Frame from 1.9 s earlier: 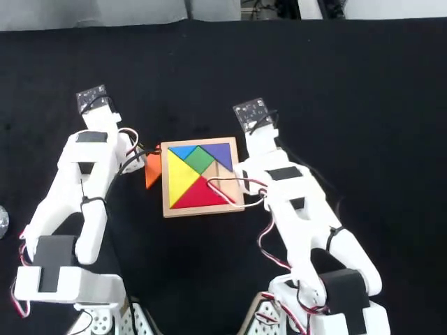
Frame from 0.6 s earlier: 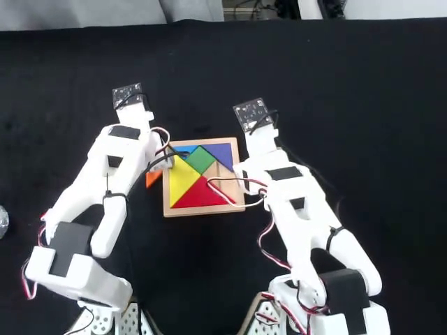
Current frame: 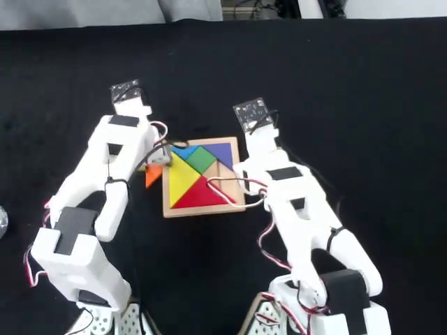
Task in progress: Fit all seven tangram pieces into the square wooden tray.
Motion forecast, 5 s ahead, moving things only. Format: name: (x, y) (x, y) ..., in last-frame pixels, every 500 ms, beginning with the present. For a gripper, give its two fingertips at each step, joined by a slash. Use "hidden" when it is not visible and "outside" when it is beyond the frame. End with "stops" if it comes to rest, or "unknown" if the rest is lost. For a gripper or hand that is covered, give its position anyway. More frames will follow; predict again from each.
orange parallelogram tangram piece: (153, 167) (148, 168) (130, 173) (126, 176) stops
left gripper: (142, 170)/(165, 158) (136, 173)/(158, 158) (117, 175)/(140, 160) (113, 177)/(136, 160) (117, 182)/(136, 165) (117, 183)/(134, 165) (117, 182)/(134, 165) (118, 183)/(135, 167) stops

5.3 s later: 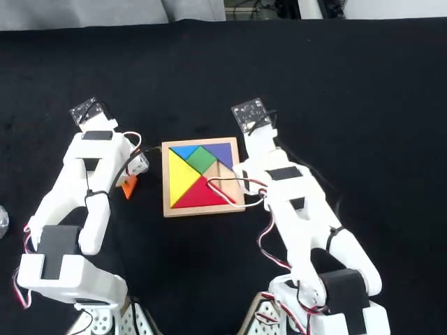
orange parallelogram tangram piece: (127, 177) (126, 176) (127, 177) (127, 177) (124, 179) (120, 182) (131, 180) (158, 174) (186, 168) hidden (219, 176)
left gripper: (120, 184)/(136, 169) (117, 185)/(131, 170) (117, 186)/(132, 171) (118, 185)/(134, 170) (117, 186)/(130, 174) (114, 188)/(122, 179) (125, 185)/(134, 177) (153, 177)/(163, 173) (182, 170)/(192, 168) (204, 172)/(214, 169) (210, 176)/(221, 173)
right gripper: (256, 183)/(261, 181) (256, 183)/(261, 181) (256, 183)/(261, 181) (256, 183)/(261, 181) (256, 183)/(261, 181) (256, 183)/(261, 181) (262, 181)/(267, 180) (277, 178)/(282, 177) (292, 174)/(297, 174) (299, 173)/(304, 173) (299, 173)/(304, 173)

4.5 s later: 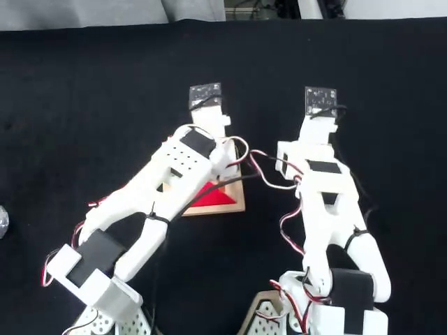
left gripper: (204, 172)/(214, 169) (210, 176)/(221, 173) (216, 181)/(227, 178) (220, 184)/(230, 181) (220, 184)/(231, 180) (212, 181)/(238, 172) (201, 174)/(228, 163) (209, 183)/(237, 176) (212, 185)/(240, 180) (207, 174)/(235, 169) (142, 127)/(172, 119)
right gripper: (299, 173)/(304, 173) (299, 173)/(304, 173) (303, 173)/(308, 173) (309, 173)/(313, 174) (310, 174)/(315, 174) (310, 174)/(315, 174) (310, 174)/(315, 174) (310, 174)/(315, 174) (310, 174)/(315, 174) (310, 174)/(315, 174) (308, 169)/(312, 170)

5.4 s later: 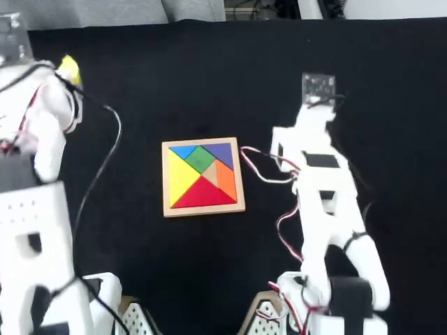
left gripper: (31, 64)/(68, 56) (30, 61)/(63, 56) (6, 168)/(42, 160) (58, 152)/(87, 150) (98, 147)/(119, 147) (106, 178)/(126, 178) (110, 206)/(130, 208) (111, 215)/(132, 218) (111, 218)/(132, 222) stops
right gripper: (298, 152)/(302, 152) (317, 83)/(323, 82) (352, 176)/(360, 175) (318, 181)/(325, 179) (282, 147)/(287, 146) (283, 149)/(288, 148) (287, 192)/(292, 191) (289, 206)/(293, 205) stops

